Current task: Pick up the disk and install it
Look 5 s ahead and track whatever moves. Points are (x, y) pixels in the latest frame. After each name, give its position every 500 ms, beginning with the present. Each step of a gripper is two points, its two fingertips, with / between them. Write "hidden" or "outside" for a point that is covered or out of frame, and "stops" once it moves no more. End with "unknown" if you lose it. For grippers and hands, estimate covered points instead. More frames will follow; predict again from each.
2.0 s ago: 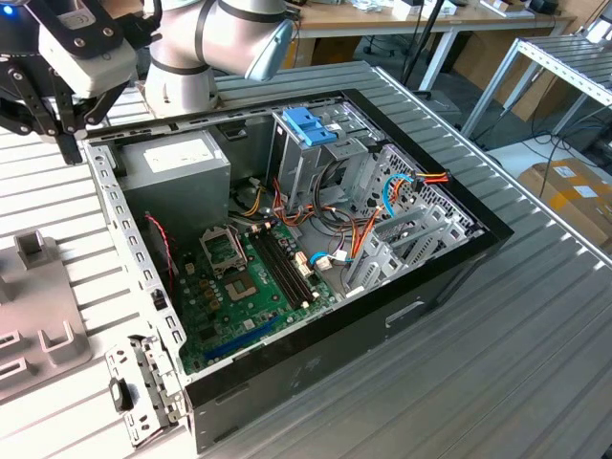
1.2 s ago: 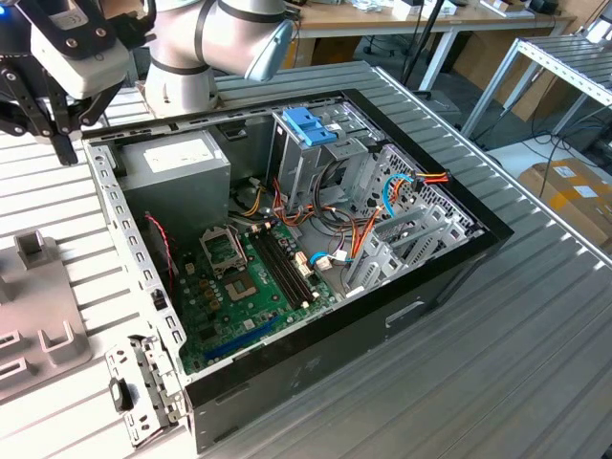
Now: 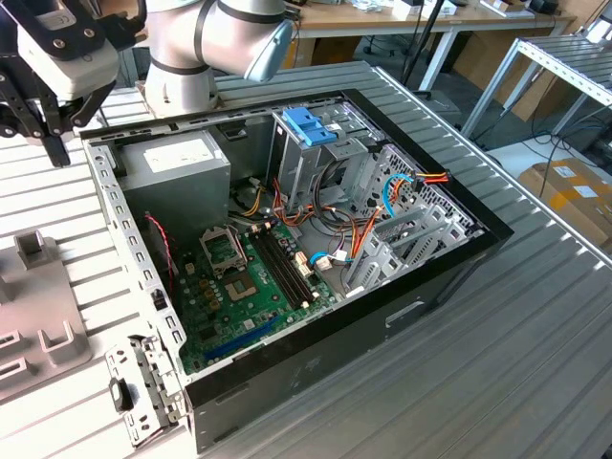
gripper: (63, 167)/(62, 167) (60, 168)/(60, 168) (57, 168)/(56, 168) (53, 169)/(52, 169) (48, 170)/(47, 170) (37, 173)/(36, 173) (30, 174)/(29, 174) (26, 175)/(25, 175) (21, 176)/(20, 176) (17, 177)/(16, 177) (13, 178)/(12, 178)

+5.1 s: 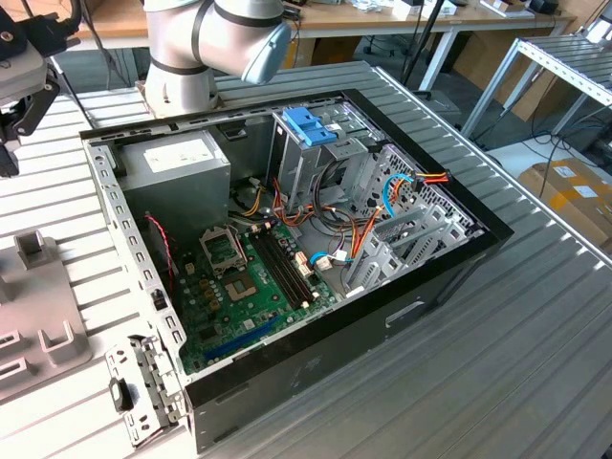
gripper: (12, 178)/(11, 178) (8, 179)/(7, 179) (5, 179)/(4, 179) (1, 180)/outside outside outside outside outside outside outside outside

